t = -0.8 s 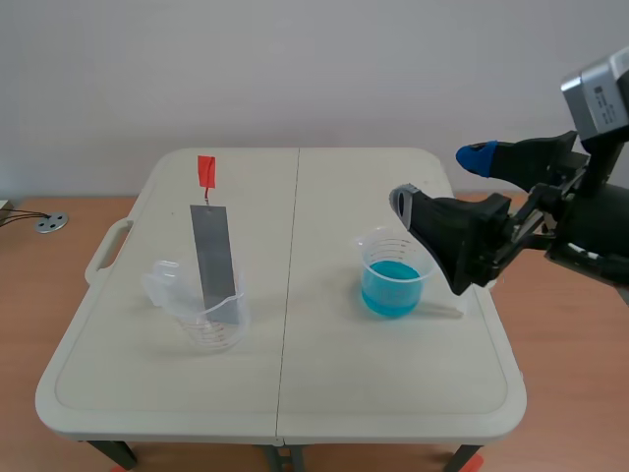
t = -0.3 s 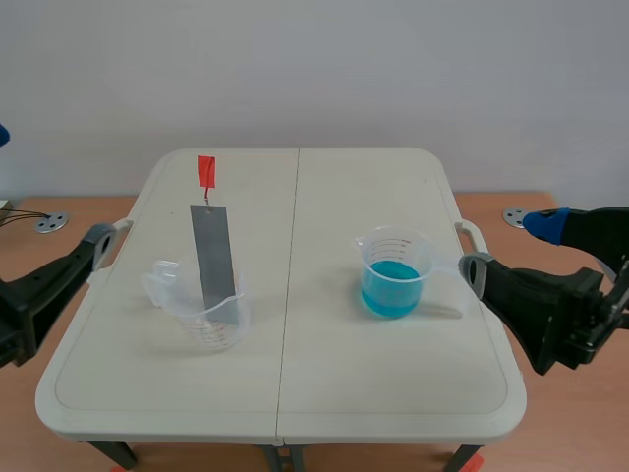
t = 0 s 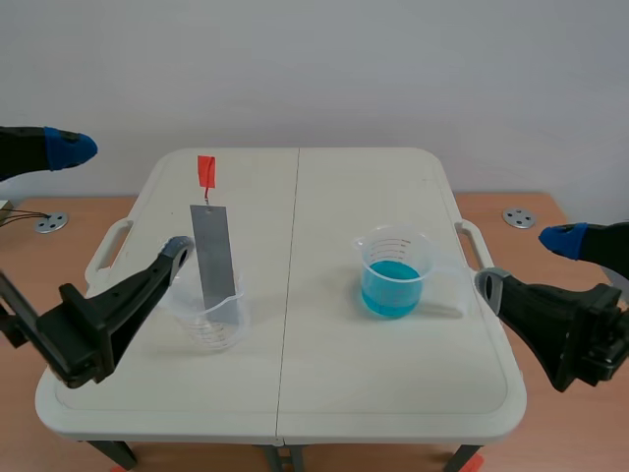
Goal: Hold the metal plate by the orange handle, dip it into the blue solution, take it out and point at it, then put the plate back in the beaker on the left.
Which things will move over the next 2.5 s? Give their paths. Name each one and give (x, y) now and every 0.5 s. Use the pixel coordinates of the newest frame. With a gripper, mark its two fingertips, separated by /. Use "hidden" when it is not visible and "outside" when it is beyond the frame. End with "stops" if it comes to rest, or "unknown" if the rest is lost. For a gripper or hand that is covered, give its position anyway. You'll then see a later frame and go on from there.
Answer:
robot's left gripper: (86, 154)/(174, 233) (101, 151)/(188, 230) (102, 163)/(187, 240) (99, 186)/(180, 260) stops
robot's right gripper: (493, 275)/(551, 240) (489, 271)/(548, 238) (473, 282)/(534, 255) stops

